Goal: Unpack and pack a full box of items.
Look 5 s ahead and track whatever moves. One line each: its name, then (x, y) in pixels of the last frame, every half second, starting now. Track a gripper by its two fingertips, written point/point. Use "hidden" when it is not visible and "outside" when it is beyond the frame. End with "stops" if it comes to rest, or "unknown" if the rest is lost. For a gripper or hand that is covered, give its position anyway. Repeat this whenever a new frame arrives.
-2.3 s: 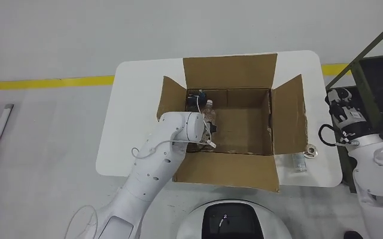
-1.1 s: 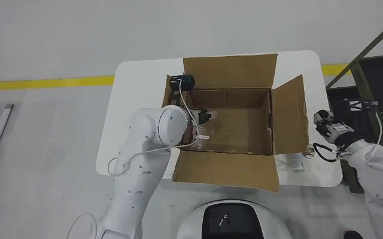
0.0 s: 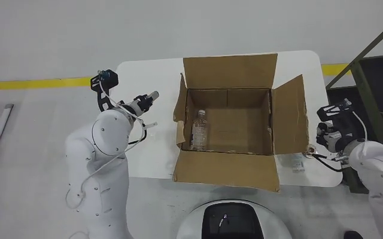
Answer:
white spray bottle: (296, 155) (296, 155) (296, 155) (296, 155) (296, 155) (296, 155) (301, 148) (332, 113) (340, 87) (283, 93) (255, 105)
robot's left gripper: (125, 108)/(160, 93) (128, 113)/(164, 100) stops
robot's right gripper: (318, 130)/(318, 130) (310, 138)/(322, 134) (300, 148)/(333, 139) (286, 156)/(319, 148) (288, 157)/(307, 152) (284, 159)/(304, 154) (291, 156)/(300, 154) (326, 111)/(333, 113) (349, 80)/(347, 81) (260, 100)/(264, 100) (255, 107)/(258, 107)

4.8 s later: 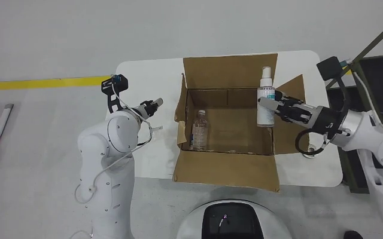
white spray bottle: (266, 99) (239, 114) (228, 121) (222, 126) (219, 126) (218, 126) (217, 130) (217, 133) (219, 133) (222, 133) (226, 133)
robot's right gripper: (259, 101)/(263, 101) (234, 116)/(241, 116) (221, 126)/(229, 126) (215, 129)/(224, 129) (216, 125)/(224, 125) (214, 125)/(222, 125) (211, 127)/(225, 127) (209, 127)/(225, 128) (229, 92)/(236, 93) (329, 70)/(329, 70) (353, 135)/(353, 135)

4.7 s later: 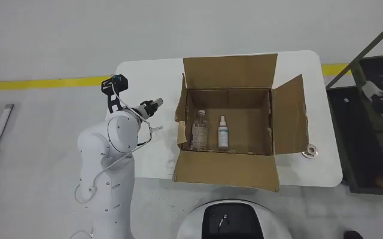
round metal flange: (310, 151) (310, 151) (310, 151) (310, 151) (310, 151) (310, 151) (314, 141) (339, 92) (306, 76) (244, 104) (241, 122)
robot's right gripper: (363, 84)/(364, 84) (335, 152)/(336, 152) (309, 156)/(329, 148) (305, 152)/(324, 147) (303, 152)/(321, 147) (303, 152)/(318, 148) (307, 149)/(312, 148) (341, 89)/(346, 91) (306, 66)/(311, 65) (235, 107)/(240, 106) (240, 123)/(245, 122)

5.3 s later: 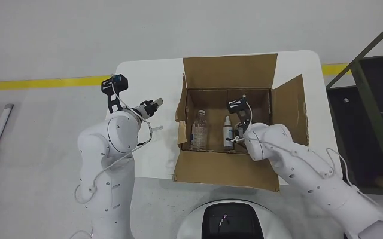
robot's left gripper: (128, 113)/(164, 100) (128, 113)/(164, 100) (128, 113)/(164, 100) (128, 113)/(164, 100) (128, 113)/(164, 100) (128, 113)/(164, 100) (128, 113)/(164, 100) (183, 111)/(193, 110) (208, 121)/(208, 121) (198, 120)/(209, 121) (156, 119)/(192, 116)
robot's right gripper: (240, 128)/(244, 126) (231, 130)/(247, 125) (226, 91)/(257, 85) outside (301, 101)/(301, 101) (251, 123)/(251, 123) (262, 107)/(263, 107) (312, 93)/(312, 93) (294, 71)/(294, 71) (272, 60)/(272, 60) (265, 77)/(265, 77)

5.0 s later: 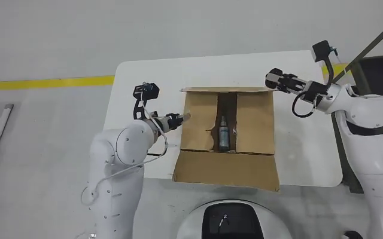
robot's left gripper: (156, 119)/(192, 116) (147, 120)/(182, 116) (144, 111)/(183, 117) (144, 113)/(182, 131) (128, 127)/(158, 157) (147, 148)/(173, 180) (152, 130)/(182, 160) (161, 105)/(192, 134) (159, 106)/(190, 133) (134, 115)/(167, 137) (136, 121)/(168, 144)
robot's right gripper: (265, 77)/(265, 77) (247, 108)/(247, 108) (242, 109)/(242, 109) (240, 111)/(240, 111) (241, 114)/(241, 114) (240, 115)/(240, 115) (242, 106)/(242, 106) (261, 84)/(262, 84) (241, 107)/(241, 107) (237, 108)/(238, 108) (238, 110)/(239, 110)

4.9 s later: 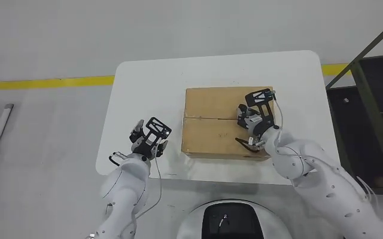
cardboard box: (229, 122) (229, 122) (229, 123) (228, 123) (228, 123) (231, 123) (234, 124) (238, 124) stops
robot's left gripper: (136, 121)/(168, 143) (144, 121)/(173, 141) (158, 124)/(183, 144) (166, 124)/(173, 128) (163, 118)/(164, 119) (176, 127)/(176, 127) (193, 139)/(193, 139) (169, 127)/(190, 151) (170, 126)/(194, 151) (178, 128)/(182, 131) (171, 124)/(171, 125)

